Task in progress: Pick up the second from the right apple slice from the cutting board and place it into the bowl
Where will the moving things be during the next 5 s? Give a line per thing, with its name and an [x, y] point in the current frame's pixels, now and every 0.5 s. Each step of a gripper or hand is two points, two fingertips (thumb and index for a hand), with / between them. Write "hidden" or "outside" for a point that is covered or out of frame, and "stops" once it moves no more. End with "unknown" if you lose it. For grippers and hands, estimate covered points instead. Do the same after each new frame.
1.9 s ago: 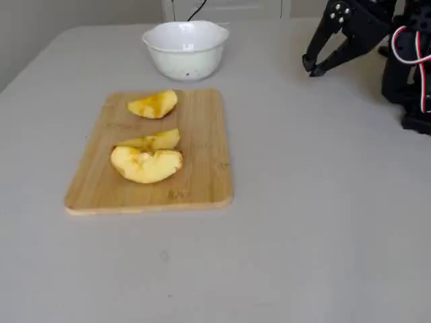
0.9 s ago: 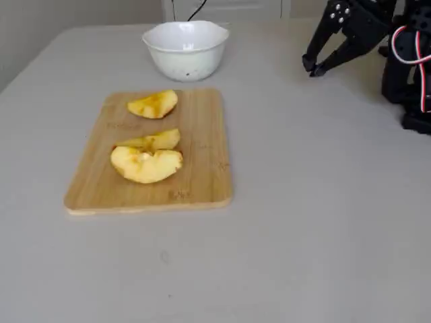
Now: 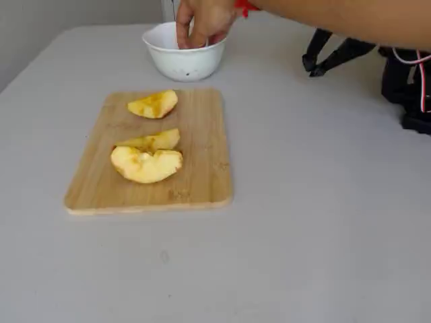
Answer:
apple slice with brown spot: hidden hidden hidden hidden [147, 79] [157, 106] [163, 122] stops
black robot gripper: [307, 70]/[312, 75] [307, 70]/[312, 75] [307, 70]/[312, 75] [307, 70]/[312, 75] [307, 70]/[312, 75] [307, 70]/[312, 75] [307, 71]/[311, 76] [305, 73]/[310, 78] [293, 66]/[304, 68] [226, 62]/[254, 56] [164, 107]/[198, 94]
human hand: [193, 51]/[184, 53] [190, 65]/[178, 59] [168, 68]/[158, 58] [146, 71]/[138, 57] [128, 73]/[122, 56] outside outside outside outside outside outside

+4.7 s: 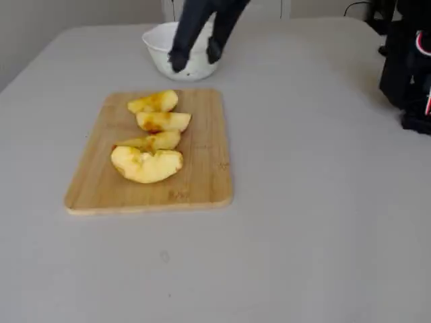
apple slice with brown spot: [163, 122] [163, 122] [160, 85] hidden hidden hidden hidden hidden hidden hidden hidden
black robot gripper: [176, 71]/[212, 63] [156, 132]/[188, 114] [143, 94]/[170, 81] outside outside outside [308, 63]/[313, 68] stops

